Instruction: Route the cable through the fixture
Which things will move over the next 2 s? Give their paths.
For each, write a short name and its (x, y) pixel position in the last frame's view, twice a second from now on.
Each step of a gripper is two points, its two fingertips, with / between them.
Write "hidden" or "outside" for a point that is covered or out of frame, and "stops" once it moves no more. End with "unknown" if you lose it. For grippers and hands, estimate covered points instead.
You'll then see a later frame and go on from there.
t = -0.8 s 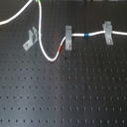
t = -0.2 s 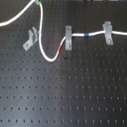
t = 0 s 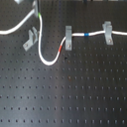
white cable with colored bands: (50, 63) (50, 61) (51, 60) (51, 58) (51, 56)
robot gripper: (37, 17)/(38, 15) (32, 21)/(34, 20) (30, 25)/(32, 24) (30, 26)/(32, 25) (28, 26)/(30, 25)

